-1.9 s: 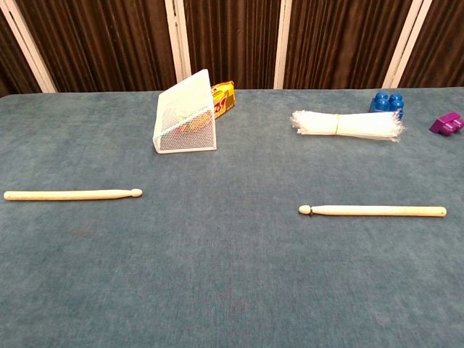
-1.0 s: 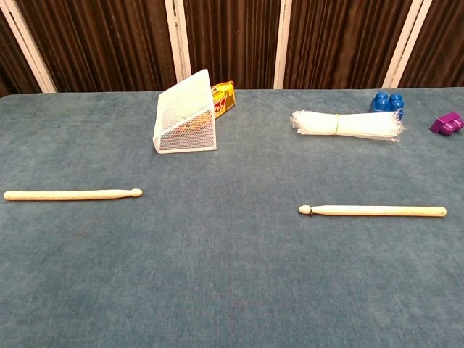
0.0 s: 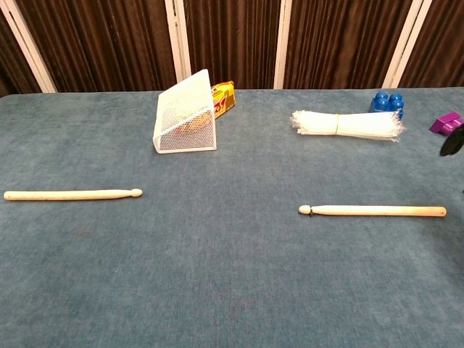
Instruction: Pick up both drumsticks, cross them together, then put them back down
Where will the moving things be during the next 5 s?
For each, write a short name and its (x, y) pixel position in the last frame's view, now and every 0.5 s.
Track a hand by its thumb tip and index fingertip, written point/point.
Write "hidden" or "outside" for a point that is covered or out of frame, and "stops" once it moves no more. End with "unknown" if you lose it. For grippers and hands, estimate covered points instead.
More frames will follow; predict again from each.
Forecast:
wooden drumstick with black band: (373, 210) (373, 210) (373, 210) (373, 210) (372, 212) (371, 212) (371, 211) (369, 202) (377, 145) (416, 15) (435, 3)
right robot hand: (463, 192)/(442, 154) (428, 207)/(413, 176) (405, 216)/(395, 192) (400, 220)/(395, 202) (392, 221)/(390, 207) (386, 221)/(386, 207) (384, 222)/(385, 207) (381, 214)/(383, 199) (394, 162)/(397, 145) (433, 46)/(443, 20) (441, 24)/(452, 0)

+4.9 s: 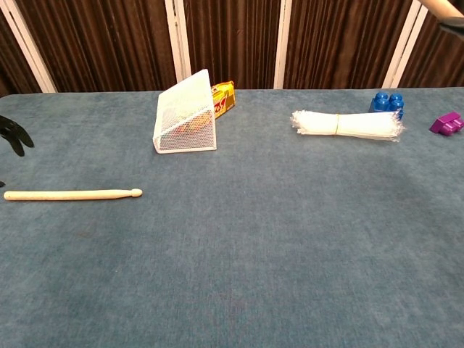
plain wooden drumstick: (73, 195) (73, 195) (73, 195) (74, 195) (72, 194) (69, 193) (68, 190) (85, 158) (103, 108) (134, 64) (173, 51)
wooden drumstick with black band: (435, 3) (437, 3) (440, 3) (432, 4) (425, 7) (423, 9) (423, 8) (429, 5) (426, 4) (379, 3) (336, 11)
left robot hand: (4, 184)/(32, 146) (30, 196)/(48, 168) (50, 205)/(58, 186) (46, 201)/(52, 189) (45, 200)/(49, 190) (45, 202)/(48, 191) (44, 198)/(47, 187) (54, 171)/(56, 159) (70, 129)/(70, 116) (103, 95)/(101, 81) (140, 86)/(138, 71)
right robot hand: (440, 23)/(451, 0) (444, 25)/(455, 0) (450, 26)/(460, 0) (448, 33)/(459, 7) (448, 42)/(459, 15) (451, 47)/(461, 20) (452, 45)/(463, 19) (452, 38)/(462, 10) (434, 25)/(443, 2) (384, 19)/(392, 0) (351, 30)/(356, 10)

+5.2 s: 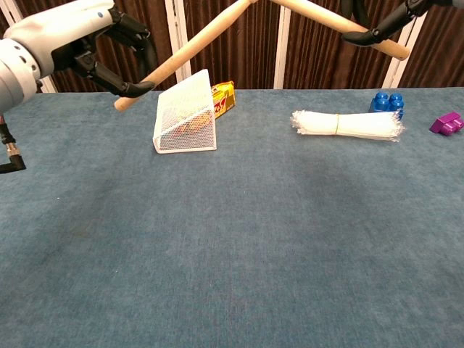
plain wooden drumstick: (188, 50) (216, 54) (240, 53) (250, 55) (219, 76) (142, 124) (105, 164) (105, 183) (106, 190) (105, 194) (102, 195)
wooden drumstick with black band: (324, 17) (314, 23) (305, 25) (300, 28) (325, 39) (371, 98) (379, 150) (371, 172) (367, 181) (365, 187) (367, 192)
left robot hand: (154, 85)/(152, 69) (179, 88)/(177, 72) (203, 89)/(201, 74) (214, 89)/(212, 75) (180, 106)/(180, 91) (103, 142)/(106, 128) (69, 175)/(73, 162) (71, 192)/(75, 180) (75, 197)/(79, 186) (76, 200)/(80, 189) (75, 202)/(82, 190)
right robot hand: (343, 36)/(347, 16) (338, 42)/(339, 22) (330, 44)/(332, 23) (327, 47)/(328, 25) (350, 57)/(350, 36) (396, 110)/(394, 92) (402, 159)/(399, 144) (390, 181)/(387, 166) (384, 188)/(381, 174) (381, 195)/(379, 181) (383, 199)/(380, 185)

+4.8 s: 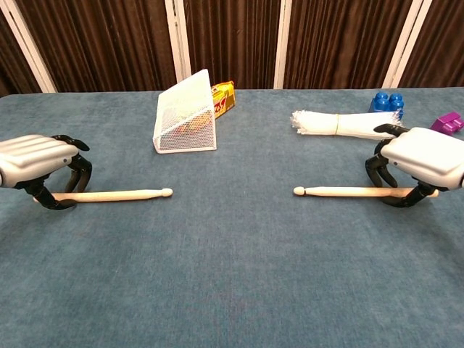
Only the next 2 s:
left robot hand: (75, 202)/(80, 191) (74, 201)/(84, 189) (70, 198)/(88, 179) (38, 183)/(71, 150) (0, 163)/(38, 125)
right robot hand: (382, 199)/(379, 186) (384, 198)/(381, 185) (389, 196)/(379, 183) (407, 182)/(386, 150) (428, 161)/(404, 106)

